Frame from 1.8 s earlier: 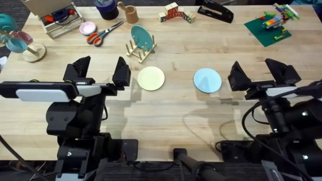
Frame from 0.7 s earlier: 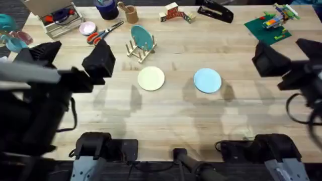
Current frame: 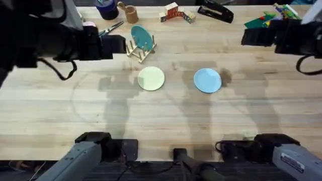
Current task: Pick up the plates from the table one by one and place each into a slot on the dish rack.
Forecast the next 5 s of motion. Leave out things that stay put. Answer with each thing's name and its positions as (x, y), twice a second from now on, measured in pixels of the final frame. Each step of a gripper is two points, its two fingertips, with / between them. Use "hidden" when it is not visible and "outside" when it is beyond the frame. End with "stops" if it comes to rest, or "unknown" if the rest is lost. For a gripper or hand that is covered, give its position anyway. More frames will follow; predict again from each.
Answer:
robot's left gripper: (86, 49)/(117, 48) (109, 49)/(109, 49) (128, 52)/(129, 52) (140, 68)/(140, 68) (143, 77)/(143, 77) stops
robot's right gripper: (247, 40)/(277, 42) (245, 42)/(274, 44) (245, 42)/(274, 44) (245, 42)/(274, 44) (245, 42)/(274, 44) (245, 42)/(274, 44) (232, 42)/(257, 43) (185, 51)/(205, 47) (161, 65)/(179, 63) (149, 73)/(166, 71) (146, 75)/(161, 75)

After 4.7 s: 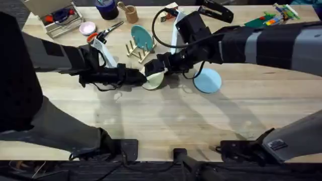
pale yellow plate: (152, 76) (151, 76) (150, 75) (157, 71) (175, 54) (186, 31) (185, 17) (171, 12) (152, 12) (145, 18) (137, 23)
robot's left gripper: (145, 78)/(145, 78) (145, 78)/(145, 78) (144, 78)/(144, 78) (140, 78)/(140, 78) (129, 70)/(129, 70) (120, 68)/(120, 68) (96, 62)/(127, 71) stops
robot's right gripper: (148, 74)/(165, 74) (150, 74)/(158, 74) (155, 73)/(155, 73) (158, 70)/(158, 70) (184, 55)/(184, 55) (193, 24)/(193, 24) (195, 16)/(195, 16) (179, 11)/(179, 11) (151, 9)/(151, 9) (142, 18)/(142, 18) (141, 19)/(141, 19)

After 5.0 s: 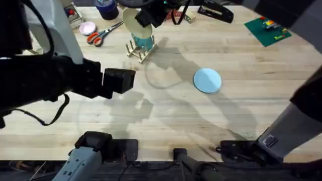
pale yellow plate: (137, 23) (138, 28) (139, 32) (139, 35) (139, 35) (140, 36) (140, 38) (140, 40) stops
robot's right gripper: (141, 19)/(141, 19) (140, 23)/(140, 23) (141, 29)/(141, 29) (141, 32)/(141, 32) (141, 32)/(141, 32) (142, 31)/(142, 31) (142, 32)/(142, 32) (142, 36)/(142, 36) (142, 36)/(143, 35) (141, 36)/(143, 34) (147, 9)/(153, 0)

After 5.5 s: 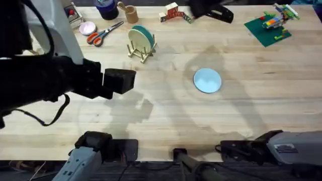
robot's left gripper: (96, 63)/(127, 71) (97, 63)/(129, 72) (106, 65)/(135, 72) (144, 50)/(173, 57) (201, 55)/(201, 55) (215, 58)/(215, 58) (212, 70)/(212, 70) (210, 76)/(210, 76) (206, 81)/(206, 81) (202, 80)/(202, 80) (205, 81)/(205, 81)
robot's right gripper: (194, 10)/outside (239, 28)/(272, 18) (248, 66)/(282, 60) (249, 67)/(283, 62) (250, 72)/(284, 66) (256, 73)/(291, 66) (256, 73)/(291, 66) (256, 73)/(291, 66) (256, 73)/(291, 67) stops

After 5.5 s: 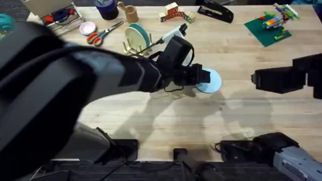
robot's left gripper: (208, 80)/(208, 80) (210, 77)/(210, 77) (207, 68)/(207, 68) (202, 79)/(202, 79) (205, 82)/(205, 82) (204, 84)/(204, 84) (202, 81)/(202, 81) stops
robot's right gripper: (256, 76)/(291, 69) (256, 76)/(291, 69) (256, 76)/(291, 69) (256, 76)/(291, 69) (256, 76)/(291, 69) (256, 76)/(291, 69) (256, 76)/(291, 69) (256, 76)/(291, 69) (256, 77)/(291, 70) (260, 72)/(296, 68) (249, 57)/(273, 60)

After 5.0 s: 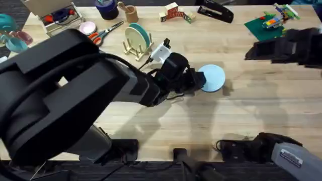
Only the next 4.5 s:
light blue plate: (211, 78) (211, 78) (211, 78) (211, 78) (211, 78) (209, 65) (207, 42) (194, 22) (173, 10) (149, 1)
robot's left gripper: (203, 80)/(203, 80) (203, 80)/(203, 80) (203, 80)/(203, 80) (203, 80)/(203, 80) (204, 79)/(204, 79) (194, 83)/(194, 83) (161, 79)/(161, 79) (106, 62)/(139, 73) (84, 45)/(127, 60) (83, 44)/(125, 62)
robot's right gripper: (249, 57)/(273, 60) (225, 71)/(238, 77) (213, 75)/(224, 80) (210, 75)/(215, 77) (214, 75)/(214, 75) (220, 65)/(220, 65) (217, 38)/(217, 38) (196, 14)/(196, 14) (177, 3)/(177, 3) outside

